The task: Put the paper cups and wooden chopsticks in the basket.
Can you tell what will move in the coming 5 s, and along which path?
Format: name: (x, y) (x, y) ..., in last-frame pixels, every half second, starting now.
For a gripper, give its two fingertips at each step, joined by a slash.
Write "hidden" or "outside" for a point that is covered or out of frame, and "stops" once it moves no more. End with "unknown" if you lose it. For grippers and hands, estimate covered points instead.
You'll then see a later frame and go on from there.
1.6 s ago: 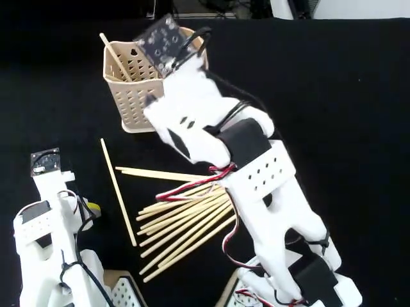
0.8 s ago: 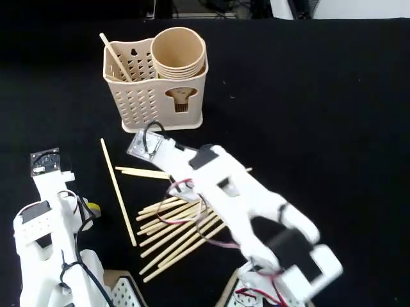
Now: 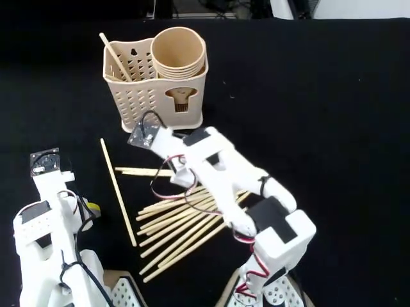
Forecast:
wooden chopstick: (174, 171) (176, 161) (173, 144) (149, 103) (125, 62) (121, 45) (120, 57) (118, 65) stops
wooden chopstick: (180, 175) (183, 164) (181, 147) (155, 108) (129, 68) (124, 52) (128, 61) (131, 67) stops
left gripper: (72, 219)/(78, 217) (71, 219)/(78, 217) (71, 219)/(78, 217) (71, 219)/(78, 217) (72, 219)/(78, 217) (72, 219)/(78, 217) (72, 219)/(78, 217) (72, 219)/(78, 217) (54, 223)/(60, 221) (19, 240)/(25, 236) (8, 257)/(12, 252)
right gripper: (184, 177)/(186, 170) (182, 166)/(185, 159) (175, 147)/(178, 141) (142, 97)/(148, 91) (110, 47)/(117, 41) (106, 28)/(114, 23) (117, 37)/(129, 32) (138, 74)/(153, 67) (154, 135)/(168, 125) (142, 187)/(153, 175) (124, 201)/(135, 188)

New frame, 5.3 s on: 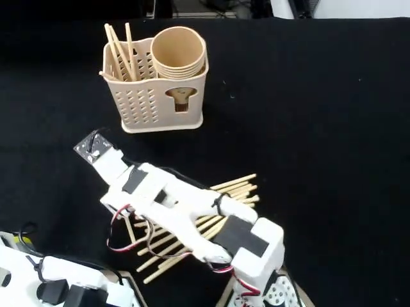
wooden chopstick: (119, 193) (123, 198) (123, 197) (122, 197) (108, 199) (123, 187) (181, 182) (195, 186) (193, 185) stops
wooden chopstick: (193, 217) (197, 215) (197, 215) (197, 215) (208, 207) stops
wooden chopstick: (195, 213) (195, 213) (195, 213) (195, 213) (196, 210) (195, 211) (195, 212) (195, 212) (195, 217) (195, 240) (195, 278)
left gripper: (8, 257)/(12, 252) (8, 257)/(12, 252) (8, 257)/(12, 252) (8, 257)/(12, 252) (8, 257)/(12, 252) (17, 255)/(22, 250) (42, 248)/(47, 244) (59, 239)/(66, 237) (61, 233)/(67, 231) stops
right gripper: (120, 202)/(131, 189) (120, 206)/(131, 194) (121, 205)/(129, 197) (121, 202)/(127, 198) (111, 203)/(116, 199) (130, 194)/(134, 188) (185, 186)/(187, 180) (201, 193)/(203, 185) (199, 199)/(203, 183) (195, 198)/(200, 181) (195, 196)/(199, 181)

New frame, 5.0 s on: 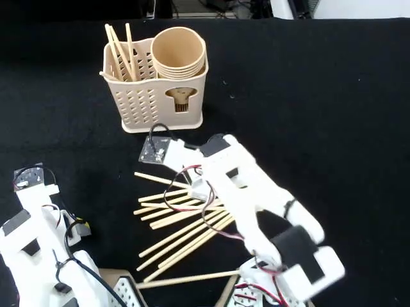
wooden chopstick: (201, 207) (201, 207) (201, 207) (201, 207) (201, 207) (201, 207) (202, 210) (202, 212) (202, 215) (201, 219) (201, 216)
wooden chopstick: (195, 278) (195, 279) (194, 279) (193, 279) (193, 279) (193, 279) (193, 270) (193, 262) (194, 256) (194, 255) (193, 250)
wooden chopstick: (192, 227) (192, 227) (192, 227) (192, 227) (191, 225) (191, 225) (190, 221) (190, 217) (189, 214) stops
wooden chopstick: (188, 235) (188, 235) (188, 235) (188, 235) (189, 233) (190, 232) (191, 228) (191, 224) (190, 221) stops
wooden chopstick: (208, 232) (208, 232) (208, 232) (208, 231) (207, 231) (207, 231) (206, 228) (206, 225) (206, 222) (206, 221) (206, 219)
wooden chopstick: (195, 245) (195, 245) (195, 245) (194, 245) (193, 244) (193, 244) (193, 240) (193, 236) (192, 232) (194, 229) (196, 227)
right gripper: (195, 196)/(199, 181) (197, 225)/(200, 210) (198, 260)/(199, 247) (198, 268)/(199, 255) (192, 283)/(193, 272) (191, 289)/(192, 279) (190, 274)/(191, 263) (189, 258)/(191, 247) (188, 250)/(190, 238) (186, 263)/(188, 253) (188, 254)/(190, 244)

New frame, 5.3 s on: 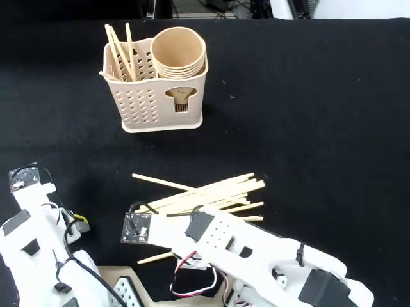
wooden chopstick: (201, 216) (200, 208) (200, 203) (200, 206) (200, 210) (199, 212) (198, 213) (197, 212) stops
wooden chopstick: (193, 249) (192, 243) (192, 240) (192, 240) (192, 240) (192, 240) (192, 239) (192, 234) (189, 217) (189, 221) (189, 224)
wooden chopstick: (190, 217) (191, 211) (192, 209) (192, 213) (192, 218) (192, 220) (192, 221) (192, 221) (192, 212) stops
wooden chopstick: (196, 227) (195, 226) (195, 226) (195, 227) (194, 229) (194, 230) (194, 233) (193, 230) (192, 215) stops
right gripper: (188, 253)/(190, 243) (187, 247)/(189, 233) (187, 244)/(189, 227) (188, 245)/(191, 227) (190, 245)/(193, 225) (194, 245)/(197, 223) (196, 243)/(199, 221) (194, 236)/(197, 218) (196, 219)/(198, 207) stops

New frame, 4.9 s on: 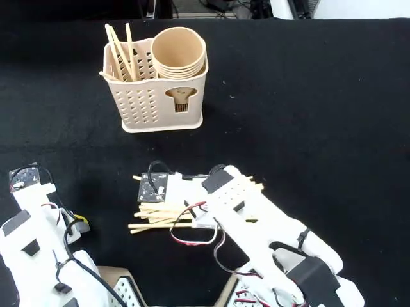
wooden chopstick: (197, 209) (197, 212) (197, 213) (194, 206) (181, 195) (168, 183) (152, 147) (151, 86) (142, 66) (136, 54) (130, 64)
wooden chopstick: (194, 214) (193, 214) (193, 215) (193, 209) (181, 197) (169, 186) (154, 151) (151, 90) (143, 70) (137, 58) (132, 68)
wooden chopstick: (194, 213) (194, 215) (194, 216) (193, 208) (189, 206) (184, 205) (187, 221) (184, 225) stops
right gripper: (198, 218)/(200, 205) (199, 220)/(200, 208) (199, 219)/(200, 211) (192, 210)/(193, 203) (181, 200)/(183, 193) (170, 189)/(173, 182) (149, 150)/(154, 143) (143, 93)/(156, 87) (125, 42)/(137, 36) (116, 23)/(127, 17) (121, 43)/(134, 37)

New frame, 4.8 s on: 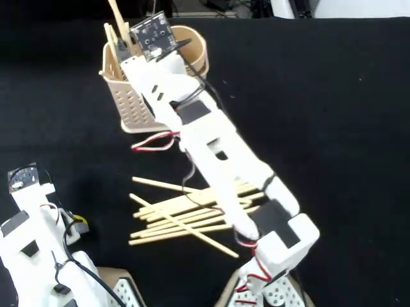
wooden chopstick: (191, 191) (191, 191) (191, 191) (191, 191) (191, 191) (191, 189) (191, 188) (191, 189) (192, 188) (195, 185) (193, 199)
wooden chopstick: (196, 194) (196, 194) (196, 194) (196, 194) (196, 192) (194, 188) stops
wooden chopstick: (135, 54) (124, 78) stops
wooden chopstick: (198, 200) (198, 200) (198, 200) (198, 200) (198, 199) (198, 195) stops
wooden chopstick: (204, 202) (204, 202) (204, 202) (204, 202) (204, 201) (202, 198) (199, 196) (196, 196) stops
wooden chopstick: (189, 232) (189, 232) (189, 232) (189, 232) (189, 230) (192, 225) (195, 221) stops
wooden chopstick: (188, 220) (188, 220) (188, 220) (188, 220) (188, 219) (189, 214) (189, 209) (188, 204) (185, 192) (180, 180) (178, 171)
wooden chopstick: (136, 58) (126, 83) stops
wooden chopstick: (199, 222) (199, 222) (199, 222) (199, 222) (200, 221) (200, 216) (201, 211) stops
wooden chopstick: (184, 225) (184, 225) (184, 225) (184, 225) (185, 222) (187, 212) (189, 203) (189, 199) (190, 195) stops
right gripper: (119, 40)/(130, 35) (125, 47)/(141, 40) (152, 78)/(168, 71) (175, 180)/(182, 166) (182, 225)/(187, 207) (189, 219)/(193, 199) (193, 209)/(197, 190) (191, 204)/(193, 190) (187, 194)/(189, 186) (184, 184)/(186, 178) (181, 176)/(184, 170)

